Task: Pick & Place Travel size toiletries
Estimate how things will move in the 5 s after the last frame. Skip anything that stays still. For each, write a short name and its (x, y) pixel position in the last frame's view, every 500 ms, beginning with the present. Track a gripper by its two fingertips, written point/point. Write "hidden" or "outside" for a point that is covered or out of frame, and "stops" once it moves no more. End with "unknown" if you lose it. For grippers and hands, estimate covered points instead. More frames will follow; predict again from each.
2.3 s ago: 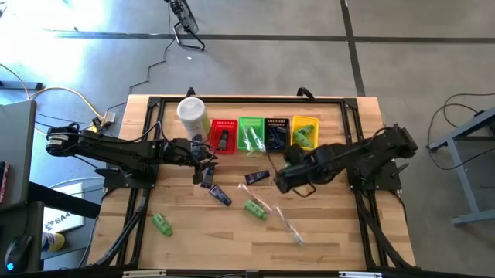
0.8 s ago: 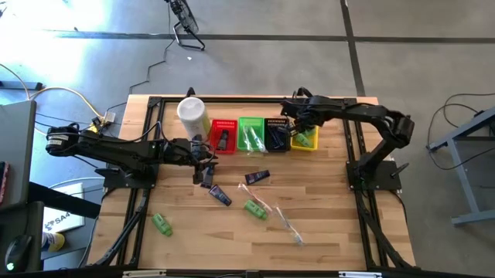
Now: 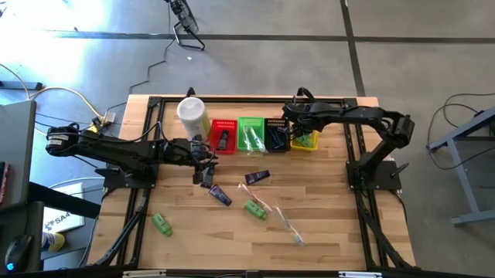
robot's right gripper: (301, 129)/(308, 126) (300, 129)/(310, 124) (297, 126)/(305, 122) (276, 142)/(280, 139) (266, 159)/(270, 156) (268, 178)/(271, 174) (267, 177)/(270, 173) (269, 187)/(275, 178) (265, 201)/(268, 193) (267, 212)/(270, 206) (286, 214)/(291, 210)

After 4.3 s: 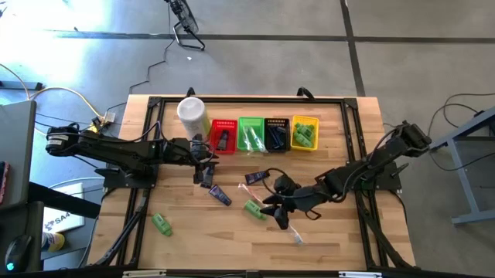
robot's right gripper: (262, 210)/(264, 203) (282, 213)/(287, 208) (286, 219)/(292, 214) (287, 219)/(292, 215) (287, 219)/(293, 215) (288, 221)/(293, 216) (288, 222)/(293, 217) (284, 222)/(293, 214) (284, 222)/(293, 215) (287, 227)/(295, 220) (288, 226)/(295, 221)

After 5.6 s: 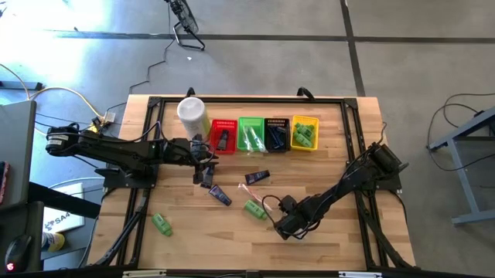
white toothbrush in clear wrapper: (288, 222) (292, 227) (279, 221) (267, 174) (257, 149) (252, 139) (253, 130) (254, 135) (254, 137) stops
robot's right gripper: (293, 224)/(295, 223) (292, 227)/(293, 227) (280, 227)/(281, 227) (264, 185)/(265, 185) (255, 155)/(256, 154) (250, 143)/(250, 142) (255, 128)/(255, 128) (253, 134)/(254, 134) (251, 134)/(254, 133) (249, 132)/(254, 130) (250, 147)/(251, 145)

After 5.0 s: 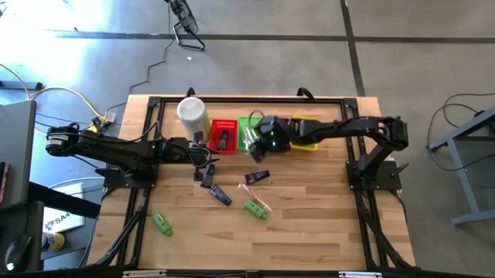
robot's right gripper: (250, 147)/(251, 145) (261, 164)/(261, 164) (261, 161)/(261, 161) (257, 152)/(257, 152) (255, 158)/(255, 158) (256, 167)/(256, 167) (262, 166)/(262, 166) (259, 165)/(259, 165) (265, 170)/(268, 161) (266, 180)/(268, 166) (267, 181)/(269, 168)

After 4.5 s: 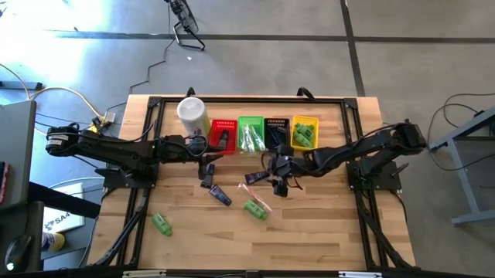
robot's right gripper: (266, 180)/(268, 166) (267, 181)/(269, 168) (266, 183)/(267, 170) (264, 183)/(266, 170) (265, 181)/(265, 173) (265, 180)/(265, 174) (264, 180)/(265, 174) (262, 173)/(263, 167) (258, 177)/(259, 172) stops

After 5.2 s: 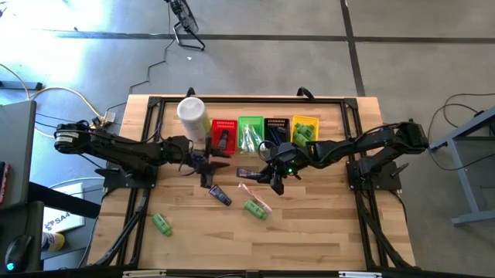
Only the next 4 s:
dark toiletry tube: (250, 174) (250, 174) (250, 174) (250, 174) (250, 174) (250, 175) (251, 174) (252, 165) (251, 154)
robot's left gripper: (232, 158)/(231, 164) (236, 160)/(234, 169) (244, 163)/(241, 172) (243, 171)/(240, 180) (243, 172)/(242, 174) (242, 173)/(242, 173) (242, 173)/(242, 173) (243, 167)/(243, 167) (242, 156)/(242, 156)
robot's right gripper: (258, 181)/(259, 175) (258, 180)/(259, 175) (258, 180)/(259, 175) (258, 180)/(259, 175) (258, 180)/(259, 175) (258, 180)/(259, 175) (258, 182)/(259, 171) (276, 165)/(276, 152) (289, 158)/(289, 152)

